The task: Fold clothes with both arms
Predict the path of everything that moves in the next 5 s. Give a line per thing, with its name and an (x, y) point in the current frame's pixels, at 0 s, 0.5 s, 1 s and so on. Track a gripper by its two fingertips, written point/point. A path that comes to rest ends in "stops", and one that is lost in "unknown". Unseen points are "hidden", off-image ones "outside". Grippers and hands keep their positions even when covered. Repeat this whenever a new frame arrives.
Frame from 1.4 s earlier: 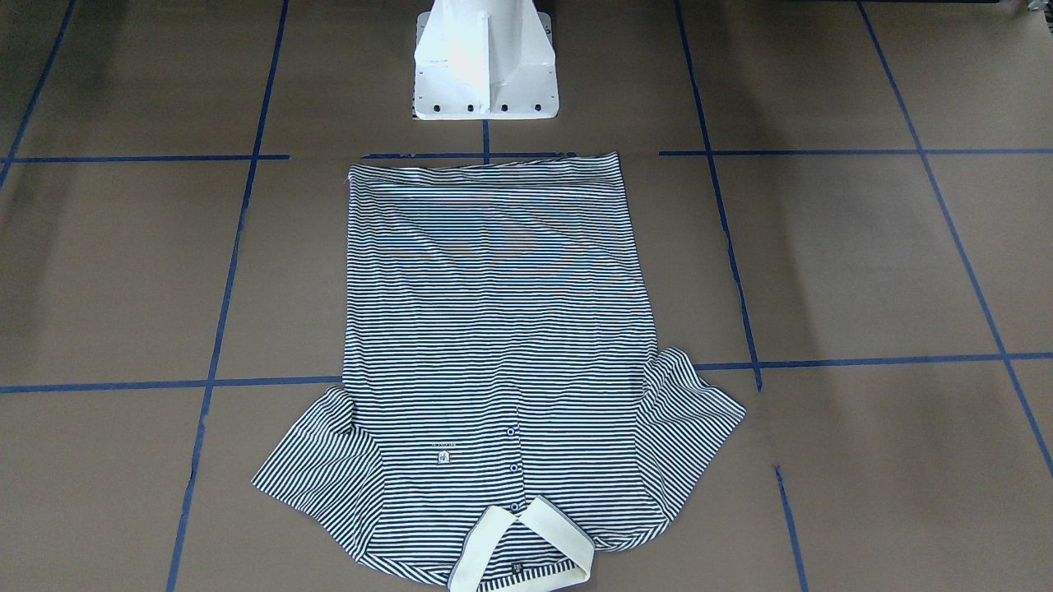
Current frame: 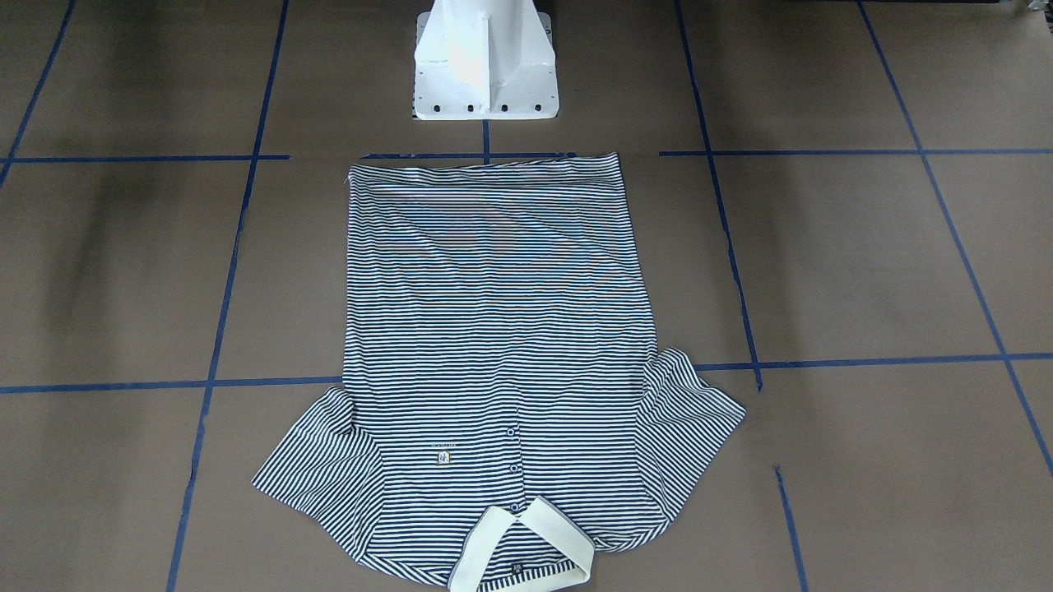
robot's right gripper: outside (96, 407)/(21, 440) (230, 439)/(161, 462) (286, 455)/(219, 474) (294, 462)/(228, 479) (291, 466)/(232, 481) (280, 476)/(259, 481) (280, 479)/(280, 479) (275, 476)/(270, 477) (282, 476)/(239, 486) (279, 477)/(238, 487)

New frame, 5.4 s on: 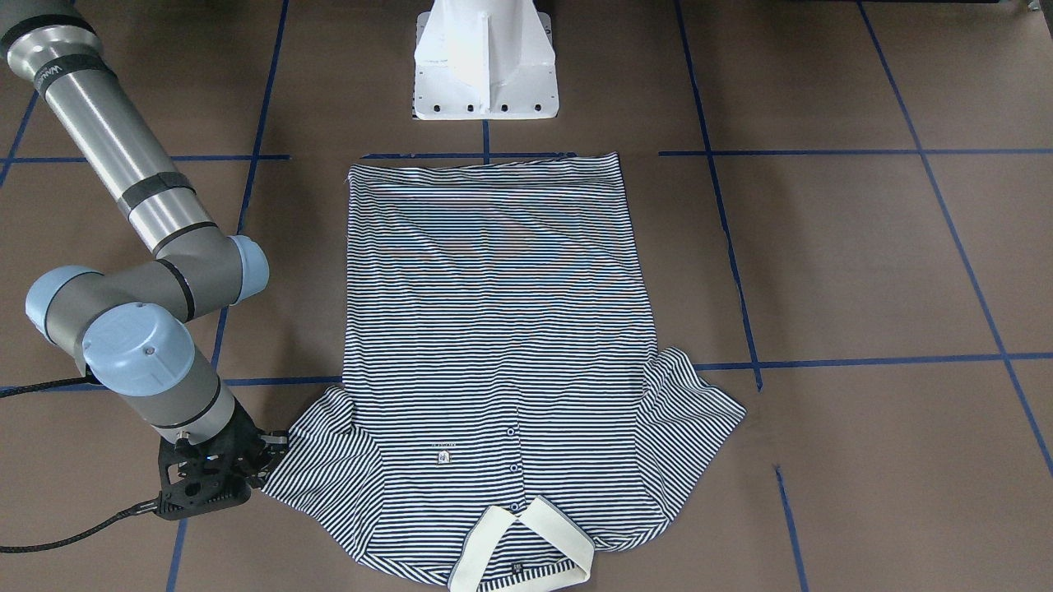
robot's left gripper: outside outside outside outside outside (1051, 360)/(982, 334) (869, 386)/(811, 387) (795, 399)/(741, 412) (766, 403)/(715, 417) (763, 411)/(719, 423) (743, 419)/(730, 422)
robot's right gripper: (263, 482)/(259, 483) (275, 479)/(275, 479) (331, 443)/(331, 443) (416, 457)/(416, 457) (451, 461)/(449, 462) (487, 425)/(434, 435) (435, 367)/(361, 370) (322, 355)/(245, 363) (308, 356)/(230, 364) stops

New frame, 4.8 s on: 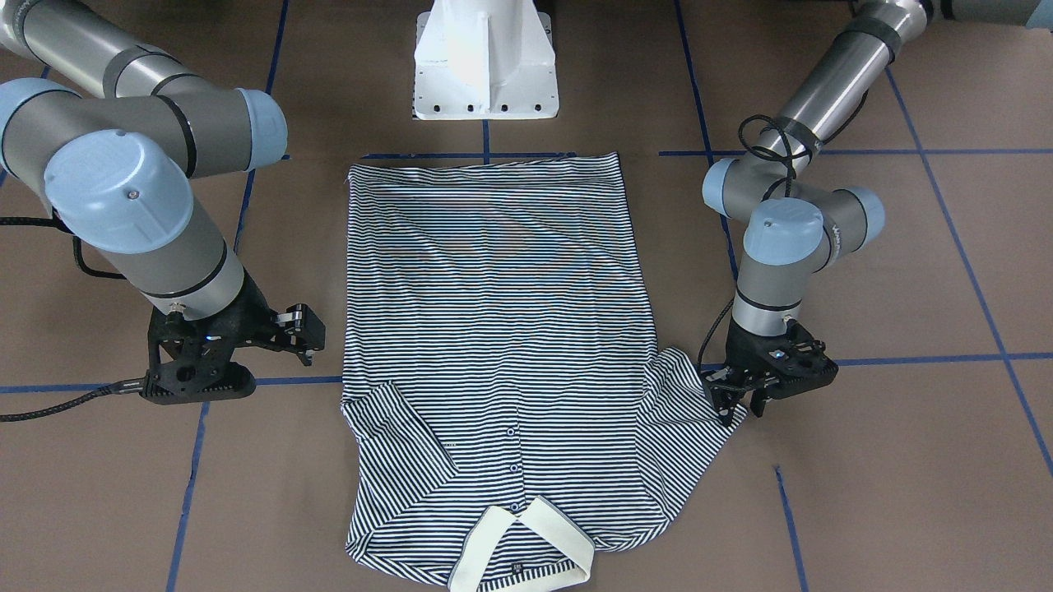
robot's left gripper: (753, 415)/(724, 424) (733, 416)/(732, 416) (697, 395)/(695, 396) (616, 421)/(614, 421) (583, 435)/(575, 438) (588, 408)/(534, 420) (636, 319)/(574, 320) (688, 243)/(626, 237) (680, 228)/(617, 222) stops
robot's right gripper: (307, 359)/(230, 366) (305, 362)/(228, 368) (303, 363)/(227, 370) (294, 360)/(220, 370) (284, 361)/(210, 371) (285, 346)/(212, 355) (313, 271)/(248, 274) (367, 198)/(312, 199) (377, 191)/(326, 191) (375, 187)/(325, 186) (382, 178)/(334, 178)

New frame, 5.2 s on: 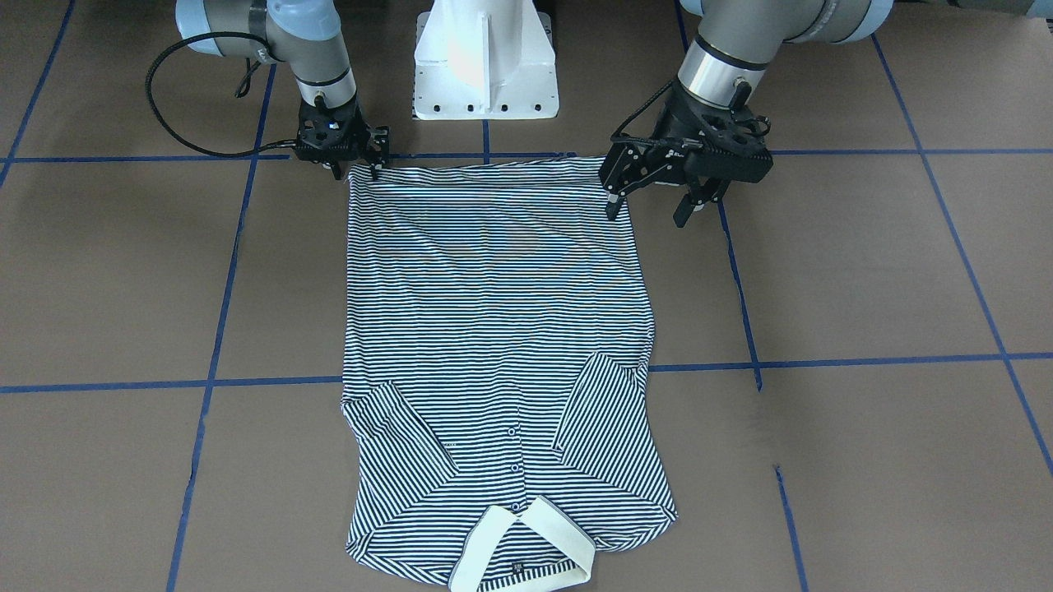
robot's left gripper: (674, 225)/(611, 217) (674, 224)/(611, 217) (674, 225)/(613, 220) (634, 184)/(583, 192) (630, 162)/(588, 178) (626, 152)/(586, 170) (629, 156)/(589, 174) (628, 159)/(592, 176) (614, 165)/(600, 172) (605, 164)/(603, 164) (598, 149)/(596, 150)
robot's right gripper: (380, 176)/(337, 176) (365, 174)/(357, 174) (363, 174)/(362, 174) (364, 176)/(363, 176) (367, 172)/(366, 172) (368, 172)/(367, 172) (367, 173)/(366, 173) (366, 174)/(365, 174) (365, 175)/(364, 175) (365, 174)/(364, 174) (357, 165)/(356, 165)

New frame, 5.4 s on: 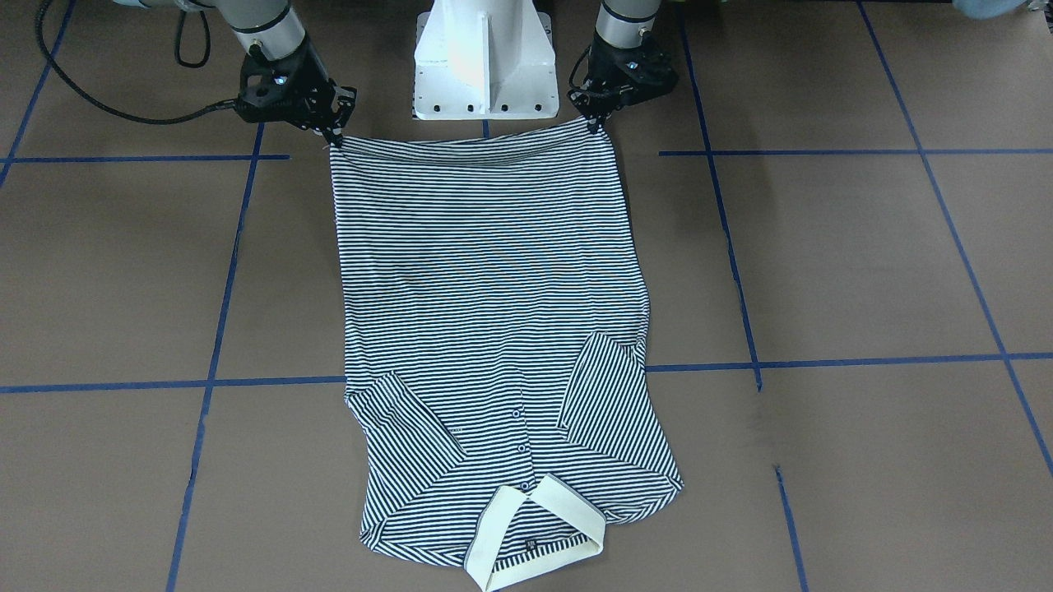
striped polo shirt: (498, 359) (491, 306) (486, 281) (487, 309) (489, 337) (491, 355) (492, 360) stops
robot's left gripper: (592, 130)/(590, 131) (583, 77)/(581, 77) (588, 64)/(586, 65) (606, 120)/(603, 121) (630, 182)/(628, 182) (652, 262)/(650, 263) (649, 320)/(647, 320) (658, 352)/(655, 353) (660, 365)/(657, 366) (659, 377)/(657, 378) (651, 378)/(649, 378)
robot's right gripper: (336, 138)/(335, 138) (338, 72)/(336, 72) (339, 79)/(338, 79) (348, 152)/(346, 153) (325, 240)/(323, 240) (322, 323)/(320, 324) (330, 402)/(328, 403) (341, 437)/(339, 437) (339, 446)/(337, 446) stops

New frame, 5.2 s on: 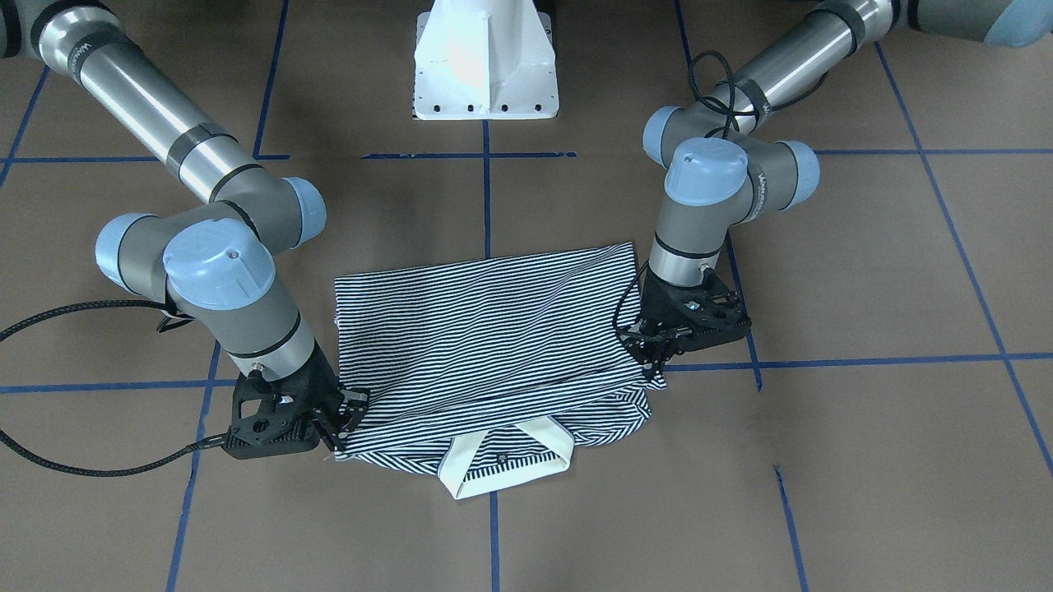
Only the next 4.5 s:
striped polo shirt: (490, 363) (490, 363) (490, 363) (490, 363) (490, 363) (490, 363) (490, 363) (457, 324) (423, 283) (395, 240)
robot's left gripper: (651, 378)/(648, 379) (684, 380)/(644, 391) (704, 376)/(649, 392) (700, 358)/(643, 373) (699, 353)/(642, 368) (699, 352)/(642, 366) (698, 351)/(640, 364) (696, 350)/(639, 363) (691, 336)/(632, 349) (677, 308)/(616, 319)
robot's right gripper: (343, 446)/(338, 447) (359, 434)/(312, 441) (353, 376)/(292, 381) (371, 315)/(315, 312) (367, 298)/(312, 293) (372, 289)/(320, 285) (354, 289)/(346, 289) (345, 273)/(344, 273) (319, 188)/(318, 188) (303, 111)/(300, 111)

